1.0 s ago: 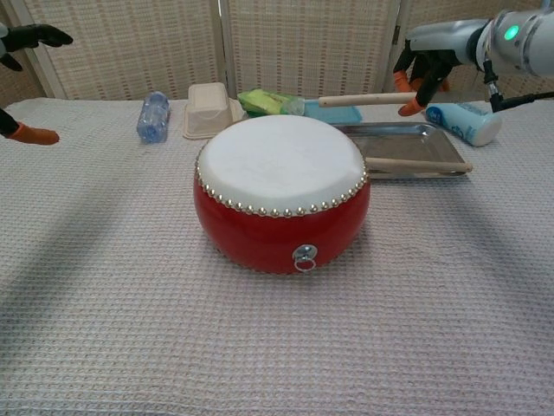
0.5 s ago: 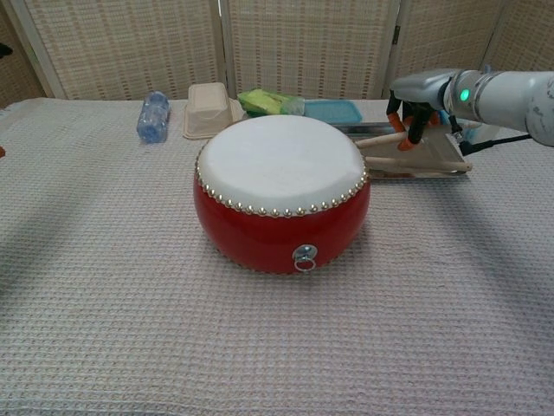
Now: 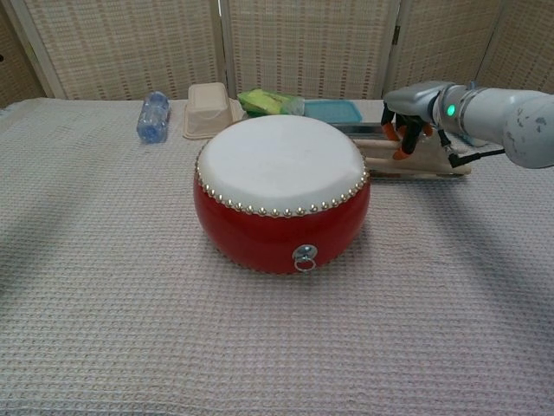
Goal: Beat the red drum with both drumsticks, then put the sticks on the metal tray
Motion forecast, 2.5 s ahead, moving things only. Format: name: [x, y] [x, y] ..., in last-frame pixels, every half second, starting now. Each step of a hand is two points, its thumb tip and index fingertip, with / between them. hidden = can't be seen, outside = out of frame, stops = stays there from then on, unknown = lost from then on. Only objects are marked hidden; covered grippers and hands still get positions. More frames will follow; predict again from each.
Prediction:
wooden drumstick: [402, 145] [402, 144] [399, 159] stops
right robot hand: [395, 158]/[396, 140] [398, 155]/[396, 140] [403, 159]/[383, 135] [401, 131]/[380, 102] outside outside

